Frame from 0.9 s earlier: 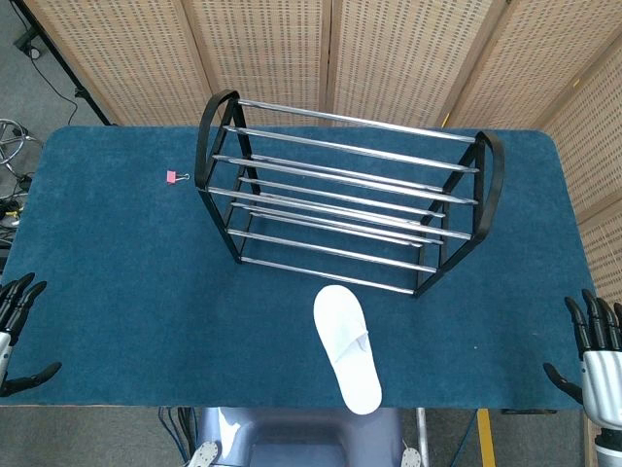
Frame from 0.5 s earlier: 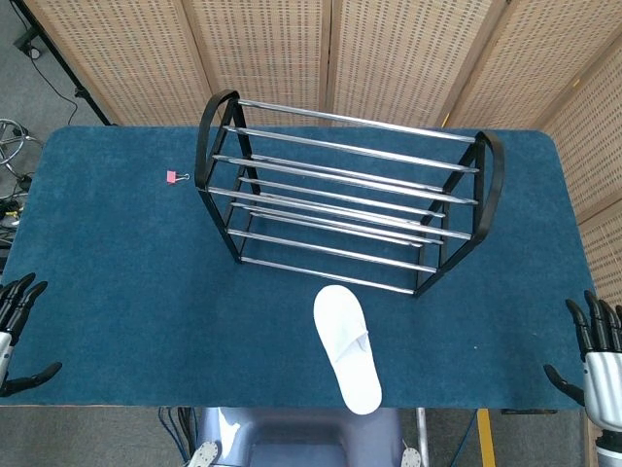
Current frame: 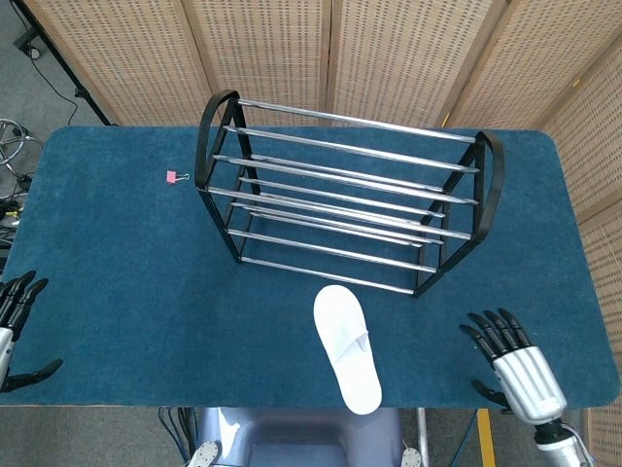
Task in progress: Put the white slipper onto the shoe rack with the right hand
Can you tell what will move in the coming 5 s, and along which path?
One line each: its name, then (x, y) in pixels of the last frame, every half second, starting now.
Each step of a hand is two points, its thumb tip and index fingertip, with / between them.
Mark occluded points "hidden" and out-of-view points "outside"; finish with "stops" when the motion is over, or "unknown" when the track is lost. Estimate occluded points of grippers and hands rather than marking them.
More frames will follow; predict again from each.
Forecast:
white slipper: (348, 348) (348, 348) (348, 348) (348, 347) (349, 343) (349, 339) (346, 331) (347, 319) (350, 298) (352, 282) (357, 272)
left robot hand: (62, 361)/(48, 280) (60, 361)/(45, 280) (54, 359)/(35, 278) (48, 357)/(27, 275) (47, 356)/(26, 274) (47, 355)/(26, 274) (49, 357)/(28, 274) (49, 357)/(28, 274) (45, 355)/(23, 274) (49, 354)/(28, 273) (50, 355)/(31, 273)
right robot hand: (473, 382)/(461, 327) (399, 374)/(371, 332) (379, 359)/(353, 319) (362, 346)/(339, 310) (356, 336)/(341, 314) (350, 329)/(342, 316) (348, 319)/(342, 308) (351, 305)/(347, 295) (356, 283)/(354, 272) (360, 266)/(359, 255) (364, 256)/(363, 246)

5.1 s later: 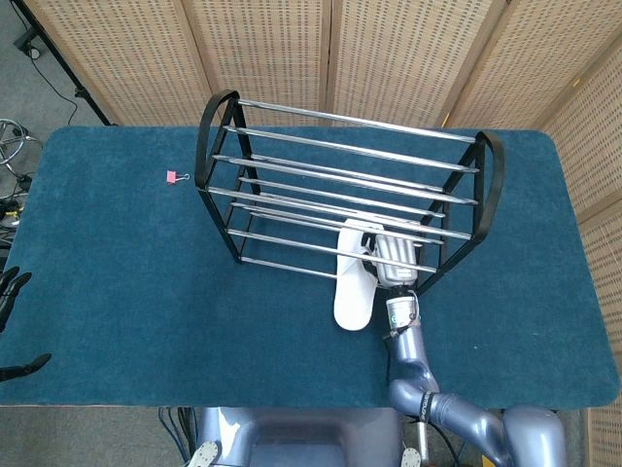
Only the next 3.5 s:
white slipper: (358, 270) (357, 264) (363, 255) (361, 250) stops
left robot hand: (51, 355)/(31, 273) (50, 353)/(29, 271) (51, 352)/(31, 271) (49, 352)/(28, 270) (51, 354)/(30, 272) (52, 357)/(32, 275) (54, 360)/(37, 278) (58, 363)/(43, 281)
right robot hand: (364, 255)/(363, 244) (367, 250)/(364, 239) (373, 239)/(373, 228) (360, 255)/(367, 210) (361, 265)/(365, 223) (352, 302)/(348, 258) (370, 368)/(345, 338) (444, 367)/(423, 338)

